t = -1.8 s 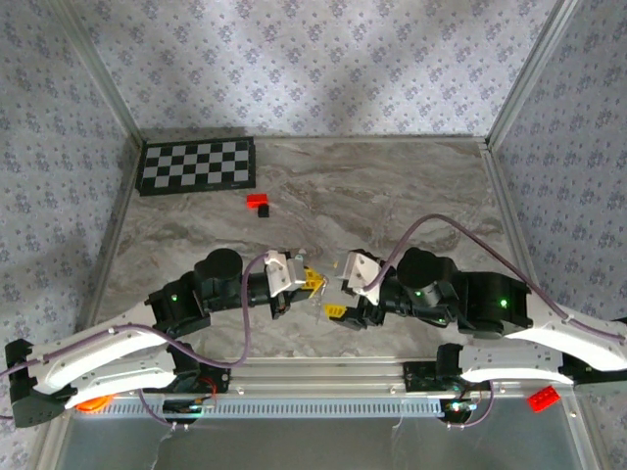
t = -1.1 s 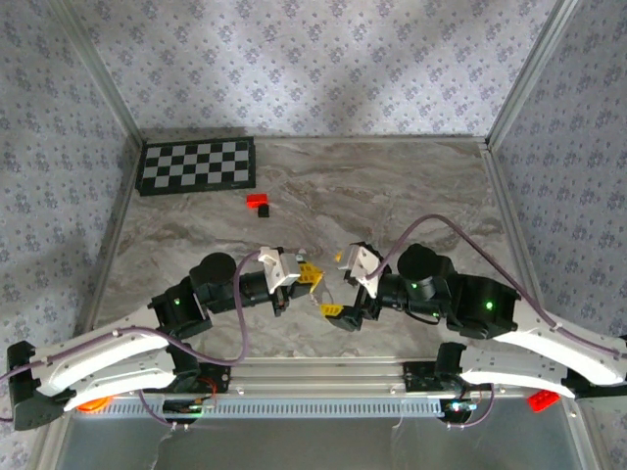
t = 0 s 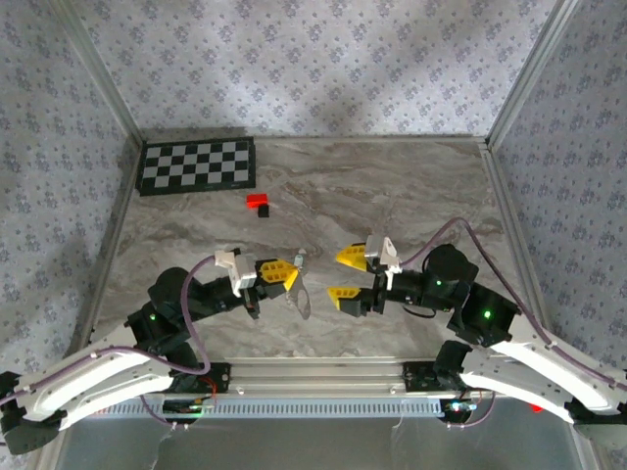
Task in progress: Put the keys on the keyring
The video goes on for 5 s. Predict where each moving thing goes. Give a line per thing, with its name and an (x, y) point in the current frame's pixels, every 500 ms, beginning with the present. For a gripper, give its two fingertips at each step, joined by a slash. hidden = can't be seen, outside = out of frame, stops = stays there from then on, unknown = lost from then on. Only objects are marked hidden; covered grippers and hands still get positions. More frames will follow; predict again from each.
robot's left gripper: (295, 268)/(296, 268) (293, 272)/(293, 272) (293, 275)/(293, 275) (295, 275)/(295, 275) (295, 275)/(295, 275) (295, 275)/(295, 275) (296, 276)/(296, 276) (297, 280)/(297, 280) (295, 279)/(295, 279) (295, 281)/(295, 282) (290, 273)/(293, 287)
robot's right gripper: (328, 288)/(336, 259) (318, 283)/(323, 259) (308, 282)/(311, 261) (304, 283)/(306, 268) (300, 281)/(300, 274) (300, 280)/(300, 279) stops

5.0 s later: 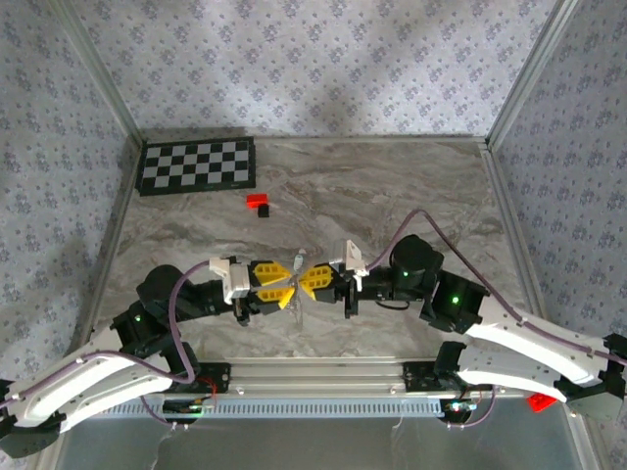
metal keyring plate with rings: (297, 305) (299, 302) (307, 301) (303, 301) (306, 304) (309, 304) (298, 300) (290, 289) (276, 287) (274, 290) (275, 295)
robot's left gripper: (291, 273)/(293, 287) (291, 273)/(295, 287) (301, 275)/(303, 284) (301, 277)/(302, 280) (303, 276)/(304, 280) (304, 277)/(304, 277) (293, 274)/(293, 274) (283, 277)/(283, 277) (271, 275)/(271, 275) stops
robot's right gripper: (301, 283)/(301, 282) (309, 282)/(309, 281) (308, 284)/(308, 283) (307, 283)/(307, 282) (308, 282)/(308, 282) (310, 284)/(310, 277) (319, 290)/(331, 248) (318, 261)/(346, 241) (304, 262)/(328, 251) (296, 260)/(310, 254) (297, 266)/(307, 261)

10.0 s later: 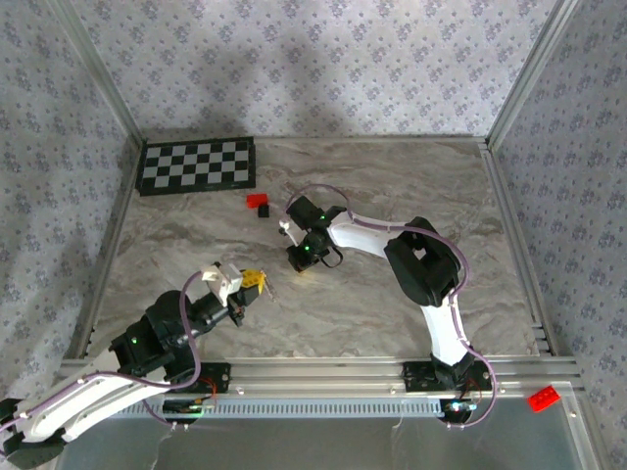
metal keyring plate with rings: (269, 291) (280, 296) (288, 297) (296, 297) (303, 296) (306, 293) stops
key with pale green tag: hidden (306, 256) (307, 262) (310, 271) (312, 280) stops
robot's left gripper: (262, 274)/(262, 274) (269, 278)/(269, 278) (279, 278)/(279, 278) (287, 281)/(287, 281) (297, 277)/(297, 277) (302, 273)/(302, 273) stops
robot's right gripper: (296, 266)/(296, 266) (304, 253)/(304, 253) (308, 250)/(308, 249) (317, 259)/(317, 259) (316, 274)/(316, 273) stops

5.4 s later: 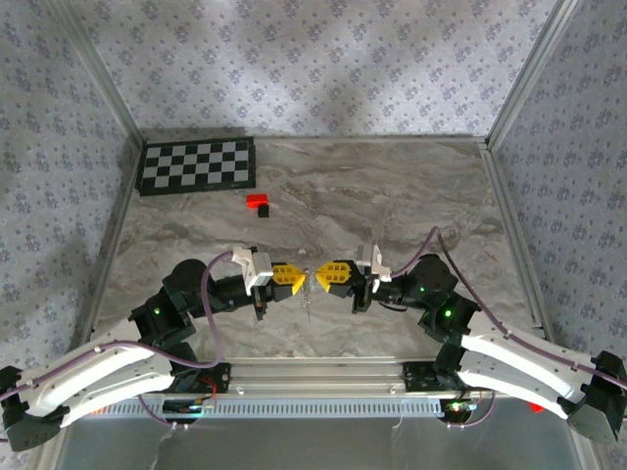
robot's right gripper: (317, 274)/(317, 274) (318, 274)/(318, 273) (319, 274)/(319, 274) (318, 274)/(318, 274) (316, 274)/(316, 274) (316, 275)/(316, 275) (313, 275)/(314, 275) (312, 278)/(312, 278) (311, 280)/(311, 280) (310, 283)/(310, 283) (311, 286)/(311, 286)

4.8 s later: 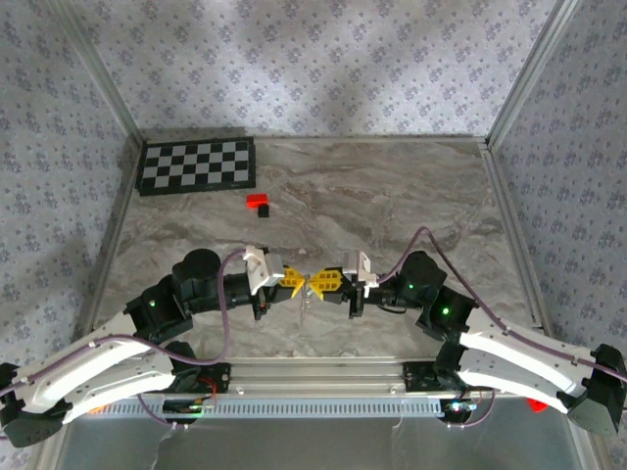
metal keyring plate with rings: (306, 300) (310, 302) (309, 297) (304, 298) (297, 302) (290, 305) (289, 308) (289, 310) (288, 312) (292, 314) (295, 316)
key with pale green tag: (309, 288) (309, 289) (308, 286) (304, 288) (298, 293) (292, 298) (292, 300) (291, 302) (291, 305) (296, 307) (300, 310)
robot's left gripper: (302, 278)/(302, 278) (303, 278)/(303, 279) (304, 276)/(304, 276) (299, 274)/(299, 274) (288, 280)/(288, 280) (286, 284)/(286, 284) (286, 288)/(286, 289) (287, 290)/(287, 290) (287, 290)/(287, 290) (287, 283)/(288, 289) (283, 283)/(286, 293)
robot's right gripper: (310, 284)/(310, 284) (312, 287)/(312, 286) (313, 287)/(314, 285) (318, 292)/(321, 277) (301, 294)/(302, 282) (300, 296)/(301, 287) (298, 292)/(299, 283) (293, 293)/(294, 285) (292, 293)/(292, 289) (294, 291)/(294, 290) (295, 287)/(295, 287)

